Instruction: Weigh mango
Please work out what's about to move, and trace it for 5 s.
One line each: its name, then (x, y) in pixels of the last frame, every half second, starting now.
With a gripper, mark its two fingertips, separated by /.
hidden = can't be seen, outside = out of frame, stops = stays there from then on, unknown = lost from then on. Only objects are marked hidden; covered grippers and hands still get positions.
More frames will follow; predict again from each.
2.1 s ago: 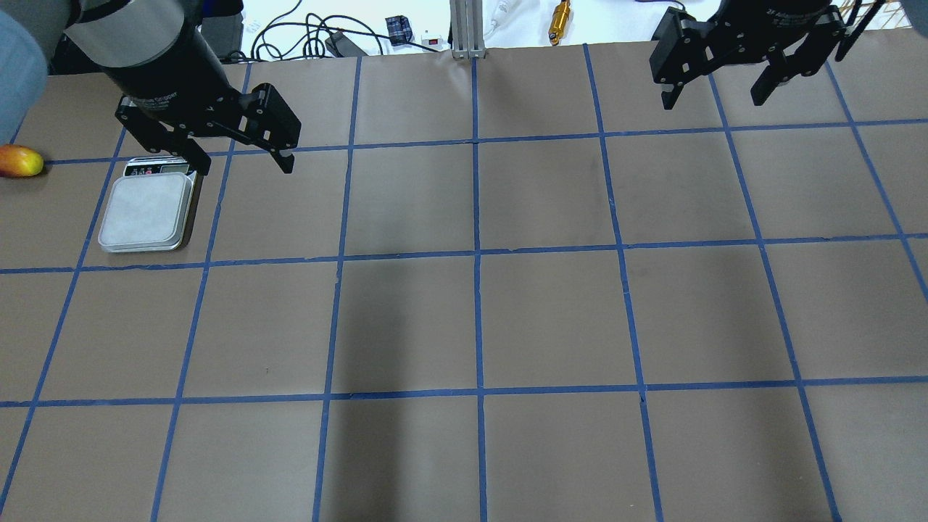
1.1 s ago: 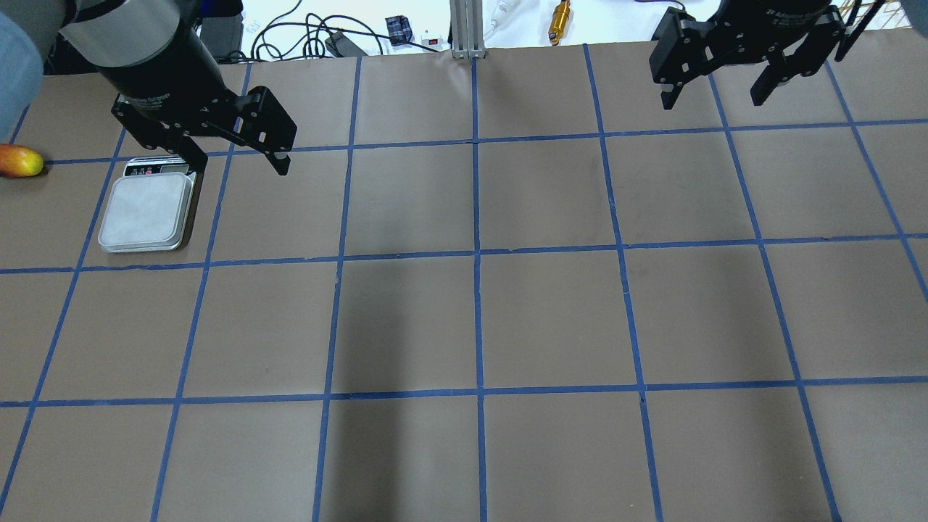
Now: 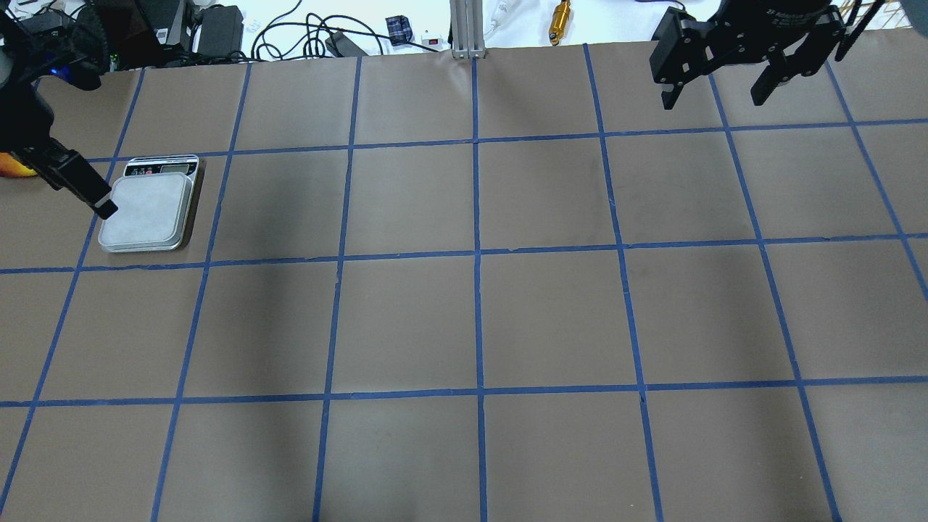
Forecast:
robot's left gripper: (67, 188)/(112, 214) (18, 187)/(41, 223) outside outside outside outside outside (9, 145)/(2, 185) (23, 151)/(15, 191) (28, 154)/(22, 191) (25, 156)/(21, 183)

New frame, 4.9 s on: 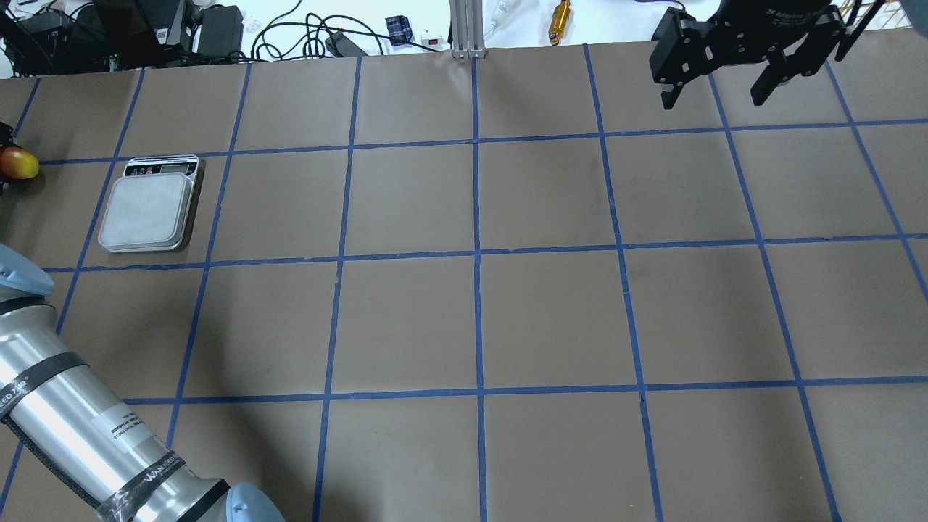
red-yellow mango: (7, 164) (6, 160) (28, 161) (81, 172) (114, 179) (122, 185) (129, 190) stops
robot's left gripper: (26, 157)/(22, 184) (24, 149)/(18, 176) (51, 160)/(44, 188) (105, 171)/(101, 198) (138, 181)/(135, 209) (146, 189)/(143, 216) (149, 190)/(146, 217) (150, 185)/(146, 223) (132, 172)/(129, 214) (100, 163)/(95, 208) (38, 170)/(30, 222)

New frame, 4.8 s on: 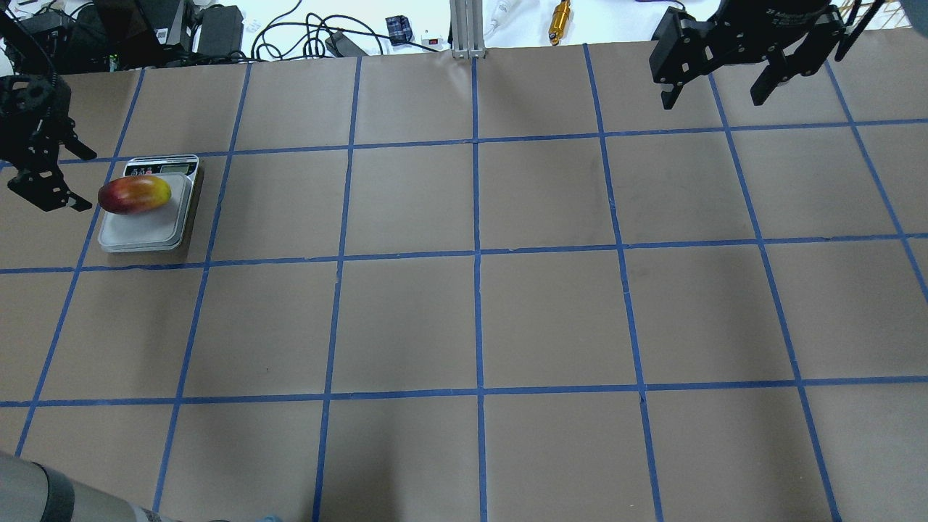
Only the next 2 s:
robot's left gripper: (68, 164)/(62, 212) (15, 178)/(15, 231) (73, 170)/(100, 215) (176, 177)/(233, 207) (213, 187)/(288, 192)

